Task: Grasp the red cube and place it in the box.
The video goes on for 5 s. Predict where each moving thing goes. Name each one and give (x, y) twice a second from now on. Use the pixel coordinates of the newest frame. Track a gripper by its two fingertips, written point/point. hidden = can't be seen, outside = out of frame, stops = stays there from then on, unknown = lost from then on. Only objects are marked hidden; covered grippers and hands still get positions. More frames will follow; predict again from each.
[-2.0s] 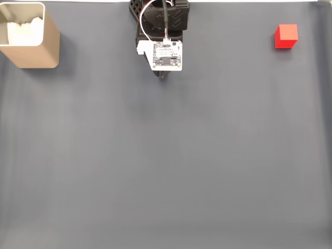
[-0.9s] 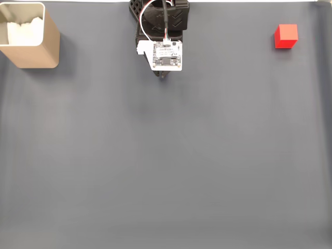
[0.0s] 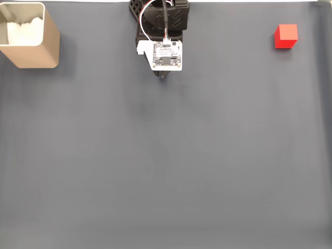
black robot gripper: (158, 76)/(163, 77) (158, 76)/(163, 77) (159, 89)/(164, 91) (170, 97)/(176, 98) (220, 90)/(226, 88) (279, 60)/(284, 54) (301, 19)/(304, 12) outside outside (280, 3)/(285, 0) (282, 18)/(288, 0)

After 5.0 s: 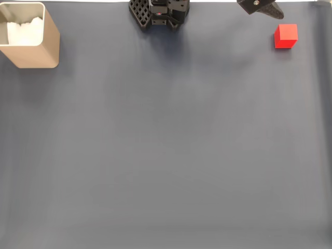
black robot gripper: (282, 18)/(288, 0) (284, 24)/(288, 0) (282, 34)/(285, 1) (282, 40)/(281, 6) (281, 45)/(280, 11) (287, 45)/(285, 13) (294, 43)/(291, 12) (295, 42)/(292, 11) (294, 42)/(291, 13) (292, 44)/(289, 15) (292, 44)/(288, 22)

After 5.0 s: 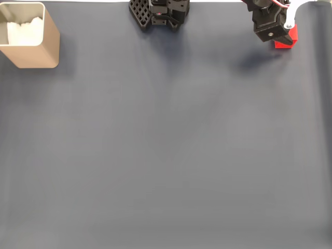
red cube: (286, 36) (285, 38) (283, 38) (281, 54) (261, 80) (210, 107) (136, 112) (83, 90) (29, 68) (9, 47) (3, 26)
black robot gripper: (292, 44)/(288, 22) (292, 44)/(288, 27) (290, 44)/(288, 28) (285, 62)/(290, 46) (259, 90)/(275, 74) (199, 115)/(225, 109) (122, 114)/(150, 120) (68, 86)/(89, 100) (14, 58)/(29, 81) (0, 34)/(4, 57) (0, 11)/(0, 34)

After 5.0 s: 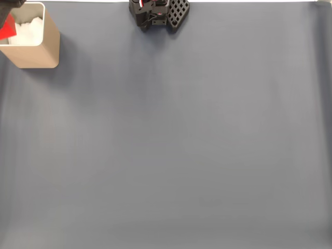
red cube: (3, 26) (3, 15) (8, 9) (12, 11) (17, 20) (27, 35) (34, 44) (34, 44) (34, 44) hidden (34, 44)
black robot gripper: (0, 11)/(0, 34) (0, 3)/(0, 20) (0, 0)/(0, 14) (1, 0)/(1, 17) (2, 1)/(2, 25) (2, 2)/(2, 35) (2, 2)/(2, 41) (1, 6)/(1, 35) (6, 31)/(8, 38) (45, 104)/(51, 110) (116, 138)/(123, 140)

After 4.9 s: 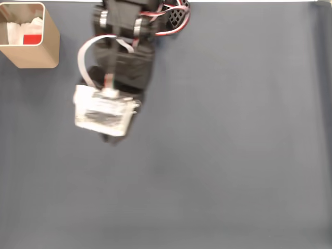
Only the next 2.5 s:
black robot gripper: (106, 141)/(113, 144) (155, 126)/(161, 127) (167, 109)/(173, 109) (161, 100)/(166, 100) (156, 92)/(162, 93) (156, 76)/(160, 78)

